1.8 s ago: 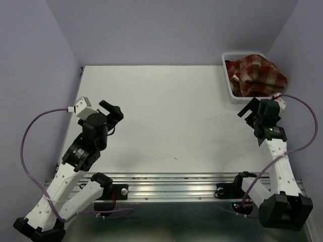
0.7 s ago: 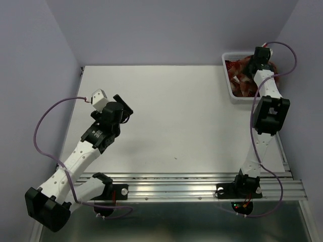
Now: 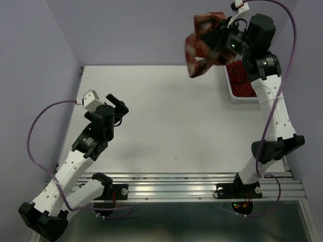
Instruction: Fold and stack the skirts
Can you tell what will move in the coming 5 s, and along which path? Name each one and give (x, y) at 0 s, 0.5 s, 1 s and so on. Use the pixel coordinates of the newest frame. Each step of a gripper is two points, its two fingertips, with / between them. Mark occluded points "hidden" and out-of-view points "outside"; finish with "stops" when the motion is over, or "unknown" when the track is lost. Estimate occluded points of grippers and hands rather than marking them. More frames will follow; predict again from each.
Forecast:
red plaid skirt: (208, 44) (172, 118) (172, 120) (173, 122) (173, 122) (173, 122) (172, 114) (168, 95) (158, 100) (161, 89) (169, 86)
robot's left gripper: (108, 113)/(122, 102) (102, 123)/(116, 111) (115, 137)/(128, 126) (133, 158)/(144, 147) (139, 157)/(147, 147) (143, 152)/(143, 152) (141, 147)/(141, 147) (122, 78)/(122, 78) (111, 60)/(111, 60) (112, 26)/(112, 26) (114, 124)/(127, 117)
robot's right gripper: (205, 34)/(207, 34) (192, 97)/(206, 95) (204, 121)/(219, 124) (199, 151)/(213, 155) (197, 151)/(210, 156) (196, 148)/(207, 154) (201, 147)/(201, 147) (212, 84)/(213, 84) (209, 61)/(210, 61) (209, 38)/(210, 38) (201, 119)/(212, 122)

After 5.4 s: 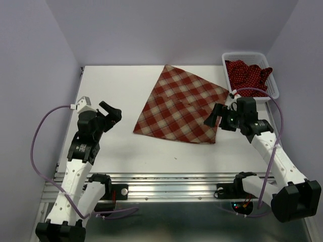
red plaid skirt: (181, 107) (181, 107) (181, 107) (175, 108) (168, 109) (165, 110) (164, 112) (160, 117) (152, 125) (152, 123) (154, 119)
robot's left gripper: (107, 120)/(120, 111) (125, 132)/(138, 122) (134, 132)/(141, 127) (134, 126)/(134, 126) (117, 121)/(117, 121) (115, 122)/(115, 122) (113, 125)/(113, 125) (107, 124)/(107, 124) (97, 121)/(97, 121) (104, 100)/(104, 100) (123, 79)/(123, 79)
robot's right gripper: (204, 122)/(218, 125) (200, 125)/(214, 126) (202, 124)/(216, 126) (196, 128)/(211, 127) (172, 149)/(182, 136) (175, 159)/(183, 146) (178, 155)/(180, 152) (173, 159)/(173, 159) (170, 163)/(170, 163) (179, 144)/(179, 144) (185, 134)/(185, 134)

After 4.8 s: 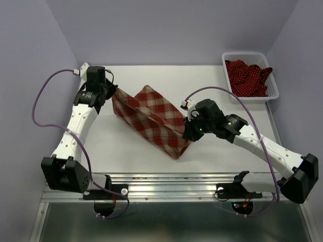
red plaid skirt: (153, 120) (155, 118) (156, 114) (156, 112) (159, 110) (160, 107) (160, 108) (157, 107) (155, 107) (158, 109) (167, 120)
robot's left gripper: (114, 87)/(114, 87) (128, 79)/(128, 79) (137, 76)/(137, 76) (143, 76)/(143, 76) (148, 78)/(148, 78) (148, 77)/(150, 76) (146, 78)/(157, 71) (126, 82)/(139, 75) (117, 100)/(130, 95) (126, 98)/(126, 98) (132, 129)/(133, 129)
robot's right gripper: (183, 137)/(183, 137) (187, 131)/(187, 131) (189, 126)/(189, 126) (190, 127)/(190, 127) (191, 125)/(191, 125) (189, 119)/(191, 119) (183, 115)/(197, 112) (174, 127)/(187, 124) (177, 132)/(190, 129) (179, 132)/(193, 130) (189, 130)/(205, 131)

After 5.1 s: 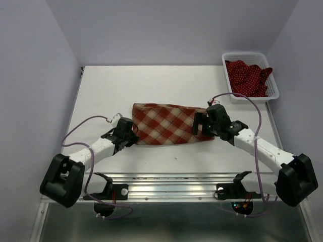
red plaid skirt: (171, 124) (173, 127) (173, 127) (172, 127) (173, 127) (180, 126) (181, 126) (178, 127) (177, 128) stops
robot's left gripper: (136, 138)/(137, 138) (128, 137)/(141, 127) (127, 127)/(141, 120) (133, 131)/(144, 126) (138, 131)/(142, 129) (148, 132)/(151, 131) (156, 129)/(158, 128) (158, 129)/(160, 128) (159, 129)/(160, 129) (159, 129)/(160, 129) (153, 130)/(157, 127)
robot's right gripper: (192, 130)/(208, 131) (204, 123)/(220, 126) (205, 125)/(219, 129) (204, 127)/(214, 130) (206, 130)/(207, 130) (217, 117)/(218, 118) (207, 112)/(208, 112) (186, 117)/(187, 117) (175, 123)/(176, 122) (168, 127)/(170, 127) (157, 129)/(168, 126)

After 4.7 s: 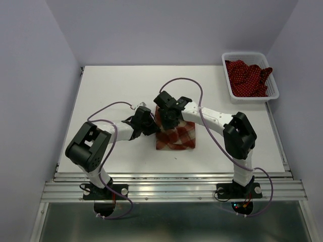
red plaid skirt: (175, 129) (175, 129) (175, 129) (175, 129) (173, 128) (173, 130) (172, 138) (170, 145) (170, 145) (160, 124) (145, 103)
robot's left gripper: (157, 130)/(160, 129) (148, 129)/(155, 125) (150, 128)/(164, 122) (168, 137)/(182, 134) (161, 136)/(176, 132) (158, 125)/(173, 122) (143, 141)/(157, 135) (138, 156)/(152, 147) (147, 155)/(153, 151) (148, 134)/(150, 133) (124, 99)/(126, 99)
robot's right gripper: (165, 128)/(169, 127) (155, 128)/(171, 123) (173, 107)/(188, 106) (172, 102)/(185, 100) (169, 108)/(180, 105) (171, 114)/(182, 111) (180, 130)/(192, 131) (179, 137)/(192, 139) (183, 134)/(197, 136) (185, 126)/(200, 127) (192, 119)/(209, 119)

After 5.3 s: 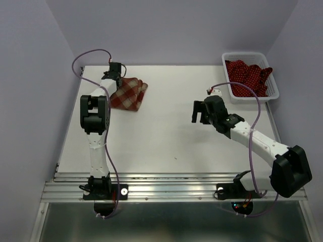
red plaid skirt: (127, 94) (110, 86) (105, 84) stops
red polka-dot skirt: (247, 79) (247, 79) (247, 79) (247, 79) (247, 79) (247, 79) (247, 79) (250, 73) (256, 61) (233, 55) (180, 59)
robot's left gripper: (105, 89)/(107, 89) (90, 82)/(92, 82) (88, 81)/(90, 81) (75, 74)/(90, 73) (60, 59)/(79, 50) (82, 96)/(98, 87) (81, 95)/(96, 85) (81, 95)/(96, 85) (82, 92)/(97, 82) (91, 96)/(105, 86) (98, 104)/(110, 94)
robot's right gripper: (194, 115)/(210, 116) (194, 113)/(211, 114) (194, 114)/(210, 115) (193, 113)/(210, 113) (214, 86)/(231, 91) (239, 72)/(254, 77) (242, 75)/(246, 76) (248, 70)/(248, 70) (282, 18)/(282, 18) outside (195, 31)/(195, 31)

